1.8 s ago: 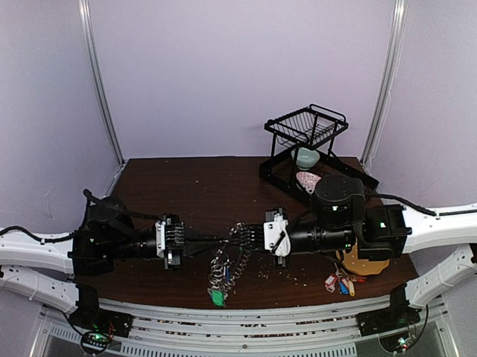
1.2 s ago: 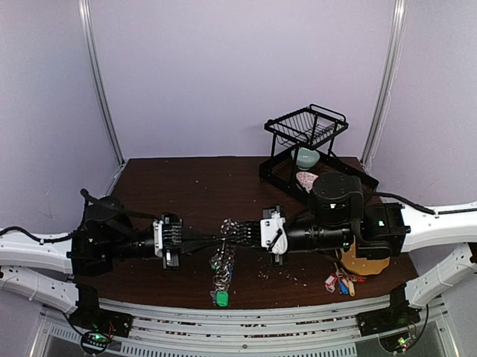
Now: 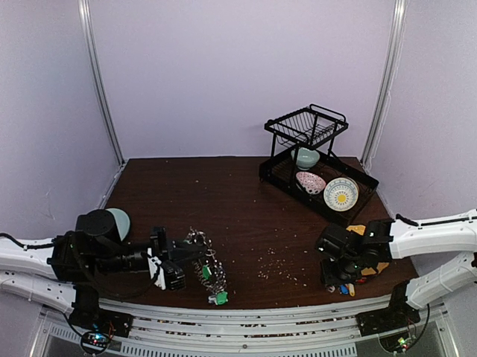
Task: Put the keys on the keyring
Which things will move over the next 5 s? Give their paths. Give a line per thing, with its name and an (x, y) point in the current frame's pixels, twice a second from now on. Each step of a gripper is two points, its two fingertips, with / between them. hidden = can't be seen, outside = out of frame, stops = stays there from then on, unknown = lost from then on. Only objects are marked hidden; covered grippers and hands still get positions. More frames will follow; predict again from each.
metal keyring disc with tagged keys: (206, 264) (211, 266) (218, 264) (215, 266) (214, 266) (215, 268) (215, 269) (214, 273) (216, 277) (218, 279) (228, 272)
key with red tag: (331, 282) hidden hidden hidden hidden (234, 277) (217, 280) (216, 279) (222, 280) (228, 284) (233, 255)
left gripper: (207, 250)/(206, 247) (205, 250)/(204, 247) (205, 251)/(204, 248) (205, 251)/(205, 248) (207, 253)/(206, 250) (210, 258)/(209, 255) (208, 261)/(207, 258) (209, 264)/(209, 261) (211, 266)/(211, 263) (213, 268)/(213, 265) (220, 259)/(220, 256)
right gripper: (326, 286)/(332, 280) (326, 292)/(333, 287) (329, 289)/(332, 287) (327, 290)/(330, 288) (303, 286)/(305, 284) (238, 275)/(236, 272) (218, 272)/(216, 269) (218, 268)/(216, 265) (223, 269)/(221, 266) (228, 273)/(226, 271) (236, 247)/(234, 244)

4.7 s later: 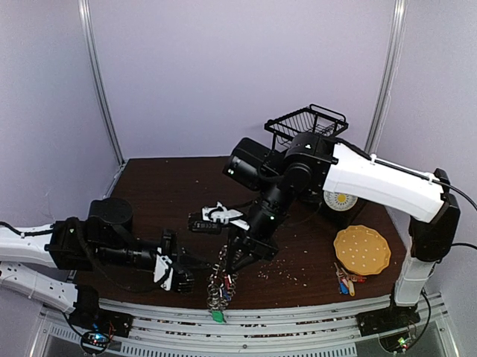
metal keyring disc with tagged keys: (221, 279) (232, 267) (241, 259) (241, 259) (242, 259) (241, 260) (240, 260) (240, 258) (237, 256) (234, 258) (231, 279)
key with red tag: (227, 282) (237, 240) (245, 211) (242, 218) (239, 225) (239, 229) (241, 232) (241, 233) (238, 231) (234, 231) (238, 242)
left gripper: (214, 267)/(214, 264) (223, 254)/(223, 251) (231, 244)/(231, 241) (233, 243)/(233, 240) (235, 242)/(235, 239) (236, 241)/(236, 238) (236, 241)/(236, 238) (235, 240)/(235, 237) (233, 239)/(233, 236) (229, 239)/(229, 236) (223, 231)/(222, 228)
right gripper: (229, 273)/(227, 271) (239, 232)/(238, 230) (247, 205)/(247, 202) (245, 216)/(245, 213) (244, 228)/(244, 225) (243, 231)/(243, 228) (244, 232)/(243, 229) (243, 236)/(243, 233) (242, 237)/(241, 234) (242, 238)/(241, 235) (245, 242)/(244, 239)

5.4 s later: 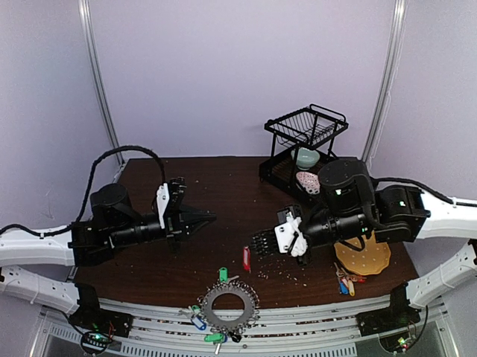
metal keyring disc with tagged keys: (229, 306) (229, 306) (229, 306) (229, 306) (229, 306) (229, 307) (229, 309) (229, 309) (228, 309) (220, 298) (214, 267)
key with red tag: (247, 258) (255, 251) (273, 248) (284, 269) (288, 272) stops
left gripper: (216, 219)/(215, 215) (207, 266)/(210, 263) (201, 285)/(204, 282) (200, 252)/(203, 248) (184, 223)/(186, 219) (173, 207)/(175, 203) (172, 206)/(173, 202) (171, 205)/(172, 201) (171, 205)/(173, 201) (174, 207)/(172, 201) (181, 216)/(175, 205)
right gripper: (250, 248)/(249, 245) (256, 242)/(255, 239) (276, 245)/(274, 242) (291, 264)/(288, 261) (255, 276)/(246, 271) (214, 295)/(204, 289) (213, 303)/(204, 297) (211, 312)/(201, 305) (206, 309)/(197, 303) (201, 292)/(198, 289) (205, 252)/(203, 249)

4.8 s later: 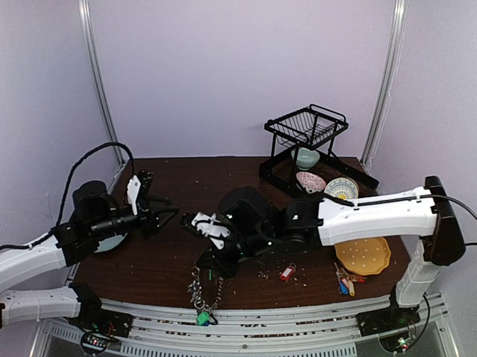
metal keyring disc with tagged keys: (206, 281) (228, 243) (204, 234) (196, 240) (210, 241) (208, 238) (207, 235) (206, 232) (205, 229) (206, 232) (203, 235)
left gripper: (179, 211)/(171, 201) (184, 225)/(182, 211) (198, 223)/(198, 211) (200, 228)/(200, 216) (199, 224)/(199, 221) (196, 220)/(196, 217) stops
right gripper: (199, 268)/(196, 265) (214, 224)/(214, 221) (207, 214)/(207, 211) (203, 216)/(203, 213) (202, 217)/(202, 214) (203, 214)/(203, 211) (202, 213)/(202, 210) (200, 213)/(200, 209) (198, 212)/(198, 208) (196, 215)/(197, 211) (196, 218)/(198, 213)

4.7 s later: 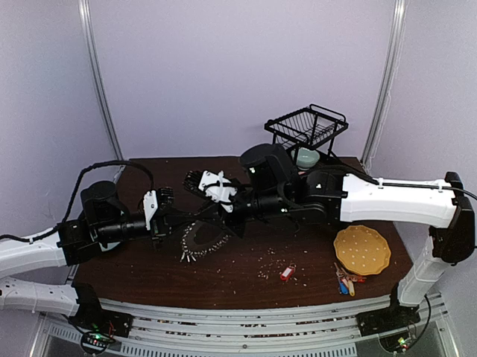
metal keyring disc with tagged keys: (206, 235) (201, 238) (200, 250) (194, 247) (194, 243) (198, 242) (203, 242) (209, 233) (212, 232) (212, 239) (215, 241)
right gripper: (195, 217)/(197, 213) (199, 219)/(200, 215) (207, 223)/(207, 220) (201, 215)/(201, 212) (200, 213)/(200, 210) (207, 216)/(208, 210) (216, 220)/(217, 210) (209, 222)/(211, 213) (206, 222)/(207, 217) (206, 222)/(206, 219) (211, 216)/(211, 214)

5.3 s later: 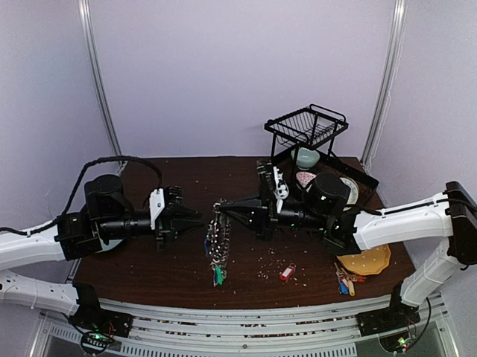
metal keyring disc with tagged keys: (219, 237) (215, 225) (217, 230) (208, 227) (205, 224) (206, 230) (207, 230) (205, 227) (202, 230) (204, 230) (208, 235)
left gripper: (204, 225)/(202, 214) (208, 208)/(206, 200) (209, 205)/(209, 202) (210, 205)/(210, 202) (206, 205)/(206, 202) (204, 209)/(204, 206) (203, 211)/(203, 208) (202, 211)/(202, 208) (201, 211)/(201, 208) (203, 209)/(203, 206) (202, 214)/(202, 211)
right gripper: (217, 209)/(217, 206) (211, 206)/(211, 203) (210, 205)/(210, 202) (214, 203)/(215, 197) (214, 206)/(216, 194) (206, 215)/(209, 205) (203, 213)/(203, 208) (201, 212)/(201, 209) (201, 211)/(201, 208) (203, 211)/(203, 208) (204, 215)/(204, 212)

